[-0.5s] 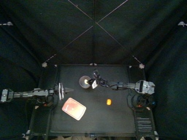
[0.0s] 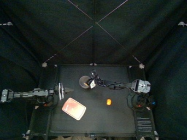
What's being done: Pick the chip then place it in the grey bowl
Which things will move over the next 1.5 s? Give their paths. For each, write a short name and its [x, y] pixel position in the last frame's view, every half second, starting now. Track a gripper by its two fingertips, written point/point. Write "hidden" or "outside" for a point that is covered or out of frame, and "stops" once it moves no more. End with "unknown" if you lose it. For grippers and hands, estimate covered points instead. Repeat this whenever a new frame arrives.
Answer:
right gripper: [87, 85]/[86, 82] [92, 87]/[92, 84] [101, 93]/[101, 92] [102, 95]/[102, 95]

